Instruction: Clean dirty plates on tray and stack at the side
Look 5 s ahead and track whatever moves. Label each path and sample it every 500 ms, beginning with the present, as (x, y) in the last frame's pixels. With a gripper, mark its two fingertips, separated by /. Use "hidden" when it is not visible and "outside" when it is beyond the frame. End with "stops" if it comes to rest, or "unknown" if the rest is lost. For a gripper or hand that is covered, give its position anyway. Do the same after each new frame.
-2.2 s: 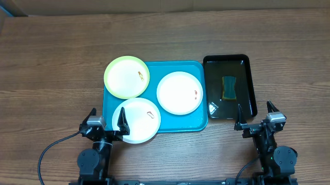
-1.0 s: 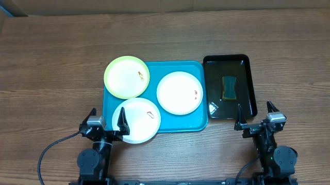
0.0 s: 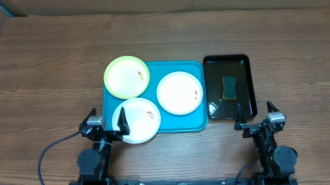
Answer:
robot's left gripper: (96, 109)/(122, 108) (96, 109)/(122, 108) (96, 109)/(122, 108) (96, 109)/(122, 108) (96, 109)/(122, 108) (96, 109)/(122, 108) (96, 109)/(122, 108) (96, 109)/(122, 108) (96, 109)/(122, 108) (101, 103)/(127, 107) (109, 87)/(135, 84)
robot's right gripper: (239, 106)/(267, 102) (239, 106)/(267, 102) (237, 106)/(265, 102) (235, 107)/(262, 102) (235, 107)/(262, 102) (235, 107)/(262, 102) (235, 107)/(262, 102) (235, 107)/(262, 102) (234, 108)/(261, 102) (234, 108)/(258, 102) (229, 79)/(255, 78)

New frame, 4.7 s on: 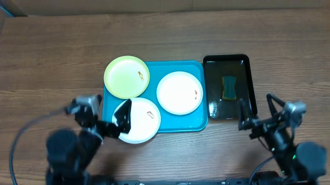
robot's left gripper: (102, 96)/(129, 99) (113, 82)/(137, 77) (144, 81)/(160, 80) (151, 85)/(166, 85) (153, 94)/(166, 93) (157, 93)/(163, 93) stops
robot's right gripper: (241, 100)/(267, 94) (219, 75)/(242, 77) (222, 72)/(245, 75) (222, 74)/(243, 77) (221, 78)/(241, 81) (220, 75)/(241, 78) (220, 81)/(238, 83) (227, 82)/(229, 82) (224, 81)/(231, 82) (220, 85)/(236, 87) (224, 92)/(229, 93)

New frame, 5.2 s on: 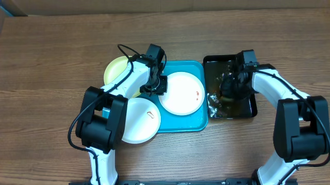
white plate: (181, 94) (181, 94) (181, 94) (179, 92) (177, 90) stops
robot's left gripper: (158, 93)/(163, 93) (150, 92)/(171, 91) (159, 93)/(161, 92) (157, 92)/(158, 92) (154, 92)/(156, 92) stops
robot's right gripper: (222, 94)/(231, 96) (217, 90)/(236, 93) (221, 91)/(232, 92) (222, 90)/(233, 92) (221, 90)/(233, 92) (225, 92)/(230, 93) (224, 96)/(232, 97) (221, 89)/(236, 92) (224, 91)/(234, 93) (229, 95)/(229, 95) (230, 89)/(230, 89)

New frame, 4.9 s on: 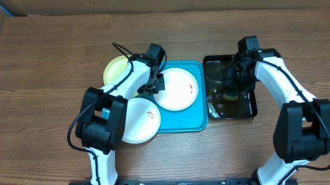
green and yellow sponge: (230, 90) (232, 93) hidden hidden hidden (188, 90) (180, 94) (182, 87) (187, 83) (187, 77) (184, 71)
robot's right gripper: (231, 88)/(231, 88) (230, 90)/(230, 90) (223, 78)/(223, 78) (192, 73)/(192, 73) (194, 76)/(194, 76) (194, 85)/(194, 85) (181, 90)/(181, 90) (180, 80)/(180, 80) (191, 82)/(191, 82) (185, 69)/(185, 69) (184, 66)/(184, 66)

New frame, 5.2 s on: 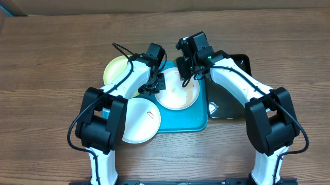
white plate: (177, 88) (177, 88) (177, 88) (177, 88) (177, 88) (177, 88) (177, 88) (177, 88) (177, 84) (176, 80) (175, 76)
green and yellow sponge: (182, 68) (182, 69) (182, 71) (182, 75) (183, 80) (185, 85) (203, 84) (229, 83) (228, 86) (227, 89) (227, 89)
robot's left gripper: (155, 91)/(155, 91) (155, 91)/(155, 91) (155, 91)/(155, 91) (155, 91)/(155, 91) (155, 91)/(155, 91) (156, 91)/(156, 91) (155, 91)/(156, 91) (155, 91)/(157, 91) (155, 92)/(155, 92) (155, 80)/(155, 80) (151, 76)/(152, 76)
robot's right gripper: (182, 67)/(182, 67) (178, 75)/(178, 75) (181, 70)/(181, 70) (179, 71)/(179, 71) (184, 79)/(185, 79) (182, 84)/(182, 84) (199, 70)/(199, 70) (227, 83)/(228, 83) (225, 84)/(239, 85) (237, 71)/(259, 77) (237, 71)/(259, 77)

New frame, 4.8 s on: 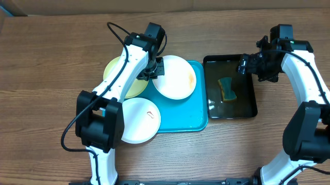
white plate: (174, 77) (177, 73) (189, 70) hidden hidden (242, 71) (241, 68) (236, 72) (210, 60) (116, 65) (58, 77)
robot's left gripper: (152, 77)/(152, 77) (155, 72)/(156, 72) (167, 69)/(167, 69) (185, 67)/(185, 67) (208, 66)/(208, 66) (229, 61)/(229, 61) (230, 57)/(230, 57) (226, 62)/(226, 62) (180, 52)/(180, 52) (81, 69)/(82, 69) (39, 92)/(39, 92)
robot's right gripper: (237, 71)/(259, 77) (237, 71)/(259, 77) (241, 65)/(263, 72) (296, 70)/(314, 87) (307, 73)/(323, 93) stops

